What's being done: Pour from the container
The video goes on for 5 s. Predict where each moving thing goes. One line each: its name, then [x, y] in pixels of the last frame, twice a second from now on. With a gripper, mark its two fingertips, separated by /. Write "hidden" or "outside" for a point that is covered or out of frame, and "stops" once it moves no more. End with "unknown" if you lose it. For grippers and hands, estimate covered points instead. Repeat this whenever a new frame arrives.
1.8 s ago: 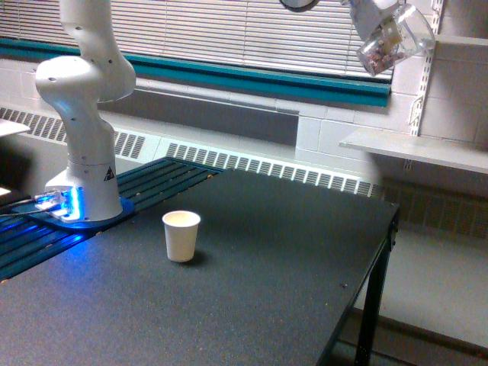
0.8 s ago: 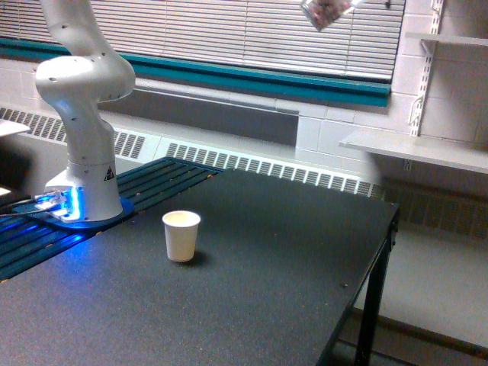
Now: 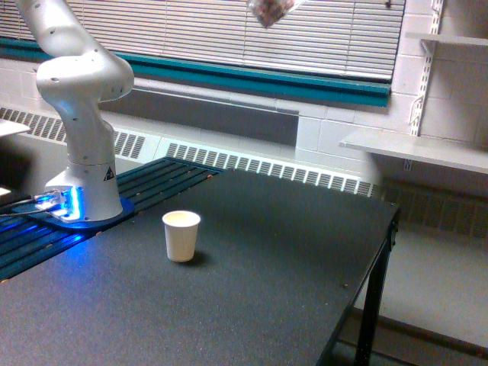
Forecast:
clear plastic cup: [283, 0] [264, 33] [245, 56] [240, 72] [236, 88] [230, 102] [220, 108] [207, 112] [199, 117] [193, 125] [186, 131]
small reddish beads: [268, 11] [248, 51] [230, 74] [225, 89] [221, 103] [215, 116] [205, 122] [191, 126] [184, 130] [178, 138] [172, 143]
gripper: outside/[282, 2] [262, 40]/[263, 41] [244, 64]/[245, 64] [236, 84]/[237, 84] [235, 101]/[235, 101] [229, 110]/[230, 110] [221, 116]/[221, 115] [208, 120]/[208, 119] [199, 125]/[200, 124] [194, 132]/[194, 131] [187, 138]/[187, 137]

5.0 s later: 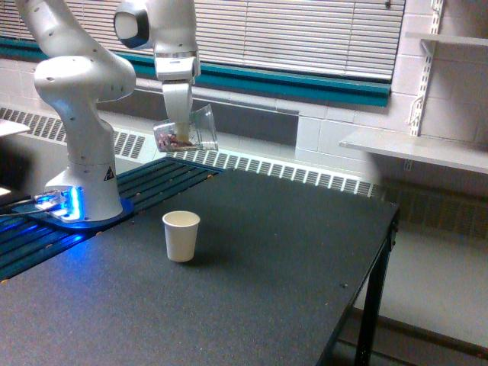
clear plastic cup: [186, 131] [178, 134] [169, 138] [161, 143] [156, 147] [152, 152] [148, 156] [147, 159] [145, 164] [145, 170] [145, 176]
small reddish beads: [172, 143] [163, 145] [153, 148] [144, 151] [140, 155] [135, 158] [131, 162] [131, 164] [129, 169] [129, 175] [131, 180]
gripper: [187, 138]/[187, 137] [179, 141]/[179, 140] [171, 145]/[171, 144] [161, 147]/[162, 146] [158, 151]/[158, 149] [153, 156]/[153, 155] [149, 161]/[149, 160] [149, 162]/[149, 161] [146, 168]/[146, 166] [144, 174]/[145, 172] [146, 179]/[146, 177]

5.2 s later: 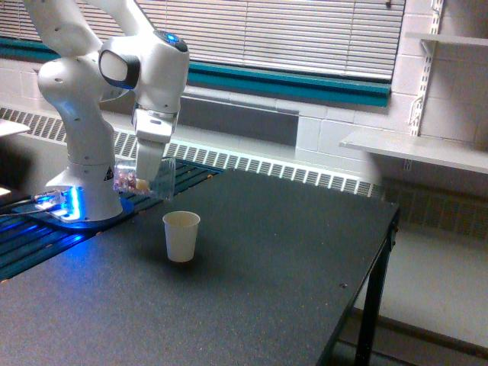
clear plastic cup: [146, 178] [146, 180] [147, 182] [147, 184] [144, 183] [141, 182] [142, 181] [146, 179] [145, 167] [140, 148] [145, 137]
small reddish beads: [131, 182] [140, 187] [149, 192] [159, 197] hidden hidden hidden hidden hidden hidden hidden
gripper: [146, 182]/[146, 180] [144, 187]/[144, 185] [146, 188]/[146, 186] [146, 187]/[146, 186] [144, 187]/[144, 185] [142, 186]/[142, 184] [141, 185]/[141, 184] [145, 184]/[145, 183] [149, 173]/[150, 172] [137, 150]/[138, 148] [154, 143]/[155, 142]

